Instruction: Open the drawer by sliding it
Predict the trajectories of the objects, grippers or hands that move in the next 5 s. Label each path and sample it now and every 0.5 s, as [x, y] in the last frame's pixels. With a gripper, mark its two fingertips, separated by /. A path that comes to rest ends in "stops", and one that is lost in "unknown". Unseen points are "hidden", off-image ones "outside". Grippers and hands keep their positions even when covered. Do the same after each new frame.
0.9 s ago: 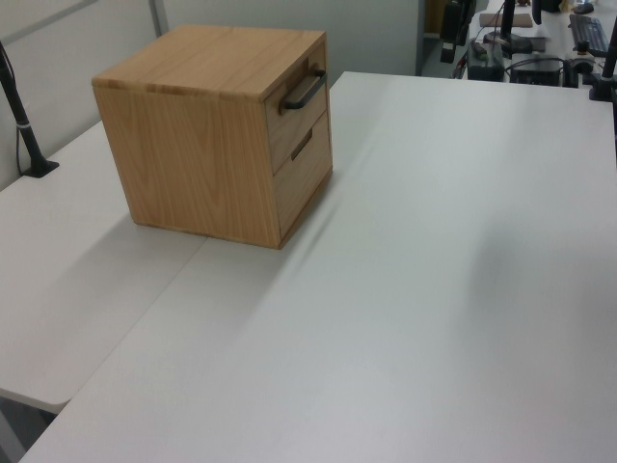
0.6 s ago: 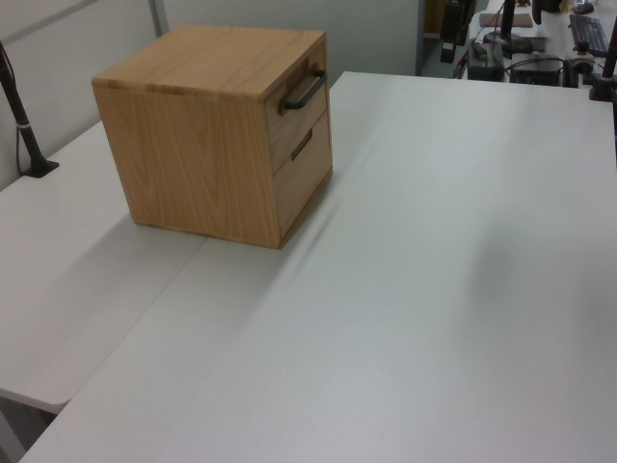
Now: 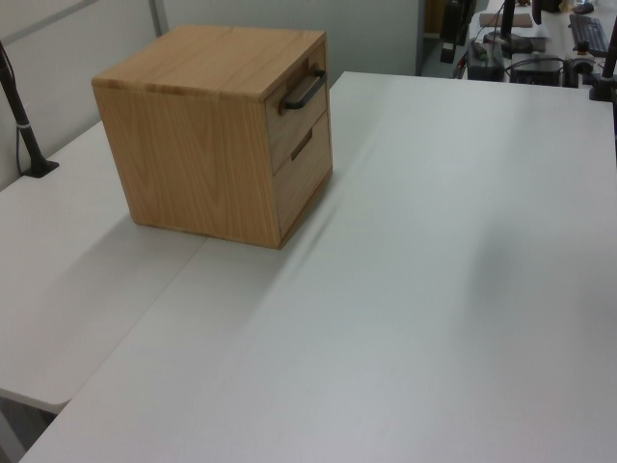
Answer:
wooden drawer with black handle: [245, 104] [245, 104] [245, 104] [245, 104] [245, 104] [245, 104] [245, 104] [245, 104] [246, 104] [265, 108] [309, 117]
gripper: [458, 47]/[446, 63] [458, 47]/[446, 63] [454, 52]/[437, 62] [405, 47]/[367, 30] [355, 62]/[332, 40] [337, 88]/[321, 73] [326, 100]/[311, 85] [320, 89]/[310, 79] [319, 90]/[313, 84] [345, 94]/[338, 89] [403, 105]/[394, 102]

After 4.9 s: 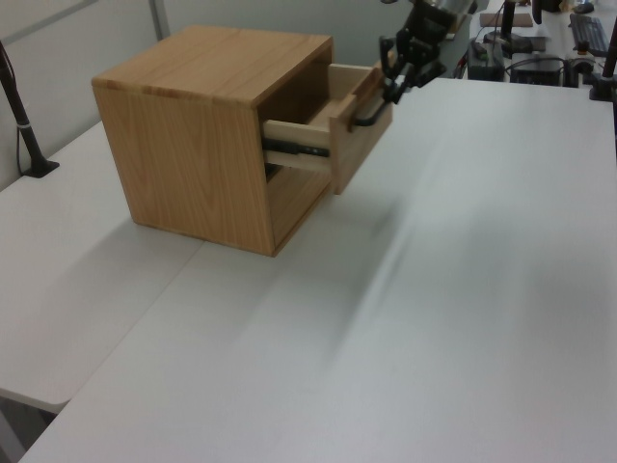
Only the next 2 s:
wooden drawer with black handle: [301, 116] [335, 121] [342, 122] stops
gripper: [391, 104]/[383, 100] [432, 108]/[423, 106] [466, 82]/[429, 80] [500, 56]/[465, 61] [483, 46]/[469, 67]

